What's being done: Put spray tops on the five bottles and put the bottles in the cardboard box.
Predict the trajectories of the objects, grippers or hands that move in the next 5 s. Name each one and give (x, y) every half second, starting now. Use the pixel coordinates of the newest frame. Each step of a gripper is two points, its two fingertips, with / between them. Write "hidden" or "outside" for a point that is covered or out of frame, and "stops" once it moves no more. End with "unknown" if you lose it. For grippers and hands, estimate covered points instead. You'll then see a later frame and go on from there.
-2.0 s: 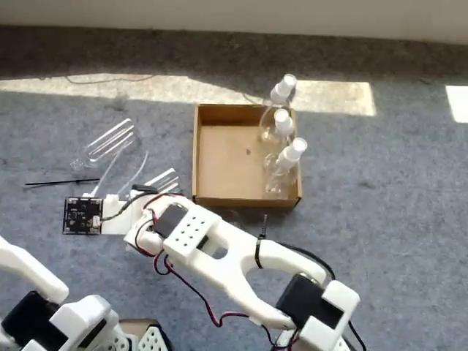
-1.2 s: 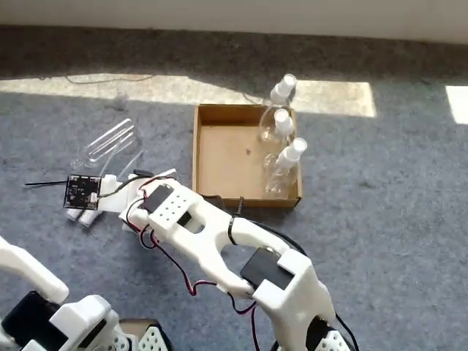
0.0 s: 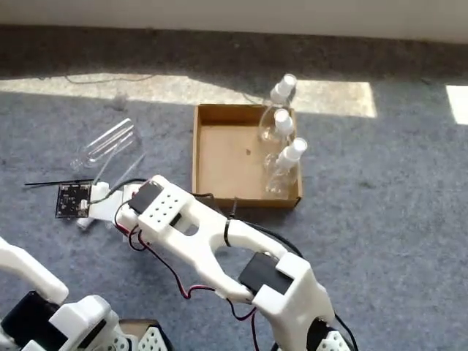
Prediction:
clear plastic bottle: (143, 203) (143, 203) (143, 203) (148, 196) (268, 167) (347, 197) (395, 215) hidden hidden hidden (381, 213)
left gripper: outside outside outside outside outside outside (61, 204)/(78, 206) (112, 216)/(128, 220) (112, 221)/(130, 224) stops
right gripper: (135, 223)/(133, 192) (137, 221)/(132, 195) (135, 220)/(133, 195) (140, 215)/(147, 183) (253, 183)/(278, 154) (325, 209)/(356, 192) (367, 225)/(402, 217) (365, 225)/(401, 220) (366, 218)/(400, 212) (359, 209)/(394, 206) (351, 210)/(388, 205)

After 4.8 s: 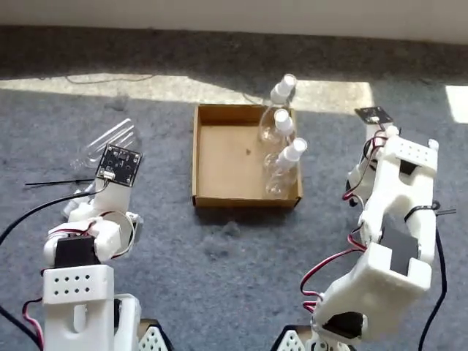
clear plastic bottle: (382, 211) (380, 216) (385, 218) (389, 228) (380, 235) (365, 246) (353, 255) stops
white spray top with curved tube: (107, 195) (107, 195) (107, 195) (107, 195) (107, 195) (107, 195) (108, 194) (111, 190) (120, 192) (133, 204) (113, 209)
left gripper: (112, 221)/(130, 224) (112, 221)/(130, 224) (112, 221)/(130, 224) (73, 203)/(90, 207) (63, 195)/(82, 204) (69, 198)/(89, 208) (76, 202)/(97, 213) (90, 206)/(110, 217) (100, 208)/(116, 218) (111, 213)/(123, 227) (89, 218)/(101, 234)
right gripper: (353, 205)/(390, 202) (349, 217)/(385, 211) (352, 216)/(388, 212) (358, 217)/(393, 213) (353, 210)/(386, 208) (336, 217)/(369, 214) (322, 223)/(355, 218) stops

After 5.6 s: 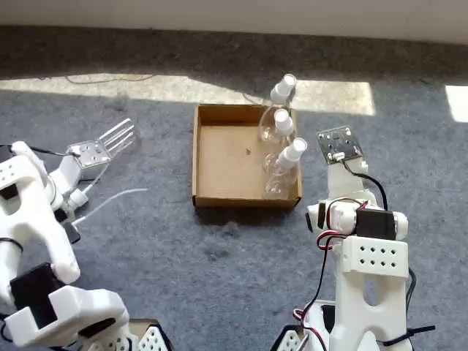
white spray top with curved tube: (88, 214) (130, 227) (138, 217) (136, 218) (135, 214) (135, 211) (134, 206) (130, 204) (125, 209) (120, 213) (120, 220)
left gripper: (62, 224)/(75, 242) (100, 230)/(110, 249) (110, 211)/(120, 232) (92, 196)/(118, 210) (94, 209)/(125, 214) (97, 221)/(131, 218) (94, 226)/(131, 220) (87, 218)/(122, 208) (87, 213)/(116, 194) (95, 213)/(116, 197) (105, 215)/(123, 208)

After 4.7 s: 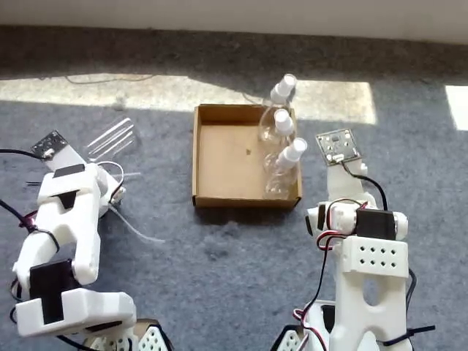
clear plastic bottle: (353, 255) (353, 255) (353, 255) (353, 255) (353, 255) (317, 232) (272, 212) (245, 210) stops
white spray top with curved tube: (118, 214) (122, 226) (129, 224) (135, 223) (141, 222) (135, 173) (135, 117) (168, 92) (213, 104) (227, 115) (228, 112)
left gripper: (98, 213)/(116, 199) (112, 216)/(131, 216) (127, 206)/(143, 212) (136, 205)/(152, 211) (144, 207)/(159, 213) (131, 166)/(150, 170) (122, 106)/(149, 108) (149, 65)/(184, 67) (199, 78)/(232, 85) (218, 92)/(248, 99) (220, 87)/(250, 94)
right gripper: (320, 224)/(354, 219) (320, 224)/(354, 219) (320, 224)/(354, 219) (320, 224)/(354, 219) (320, 224)/(354, 219) (292, 218)/(324, 208) (251, 208)/(280, 191) (221, 201)/(247, 182) stops

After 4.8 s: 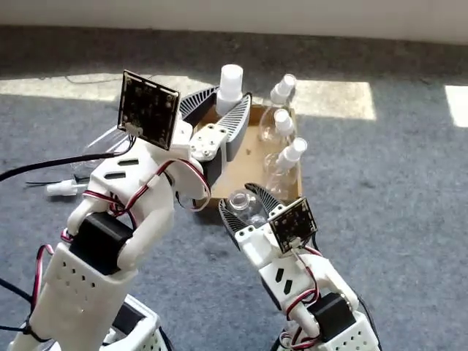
clear plastic bottle: (247, 210) (247, 210) (249, 209) (254, 205) (254, 199) (242, 208) (223, 228) (218, 233) stops
white spray top with curved tube: (227, 112) (230, 111) (241, 129) (245, 152) (247, 170) (241, 169) (231, 167) stops
left gripper: (219, 88)/(249, 94) (221, 87)/(252, 94) (235, 104)/(263, 113) (238, 133)/(264, 143) (238, 154)/(267, 168) (222, 144)/(258, 162) (200, 128)/(244, 147) (156, 155)/(194, 165) (107, 193)/(134, 191) (77, 215)/(99, 207) (78, 215)/(100, 207)
right gripper: (222, 200)/(246, 185) (222, 200)/(246, 185) (225, 201)/(250, 184) (233, 197)/(257, 178) (235, 185)/(260, 167) (235, 177)/(254, 165) (238, 173)/(250, 169) (223, 194)/(243, 186) (202, 220)/(235, 206) (191, 236)/(231, 219) (195, 236)/(233, 223)

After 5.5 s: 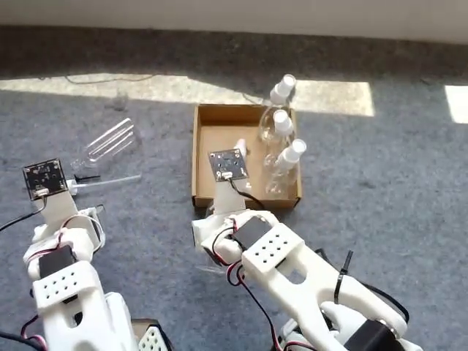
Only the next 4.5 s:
clear plastic bottle: (217, 235) (216, 213) (215, 192) (282, 181) (358, 179) (378, 189) (371, 206) stops
white spray top with curved tube: (235, 166) (222, 162) (209, 158) stops
left gripper: (79, 215)/(102, 208) (79, 215)/(102, 208) (79, 215)/(102, 208) (83, 204)/(114, 199) (117, 171)/(159, 172) (163, 147)/(202, 153) (208, 134)/(233, 143) (208, 140)/(230, 148) (209, 146)/(227, 153) (210, 147)/(226, 153)
right gripper: (200, 237)/(235, 227) (198, 221)/(232, 207) (196, 204)/(230, 188) (262, 195)/(299, 183) (328, 188)/(373, 184) (347, 193)/(393, 192) (349, 206)/(386, 205) stops

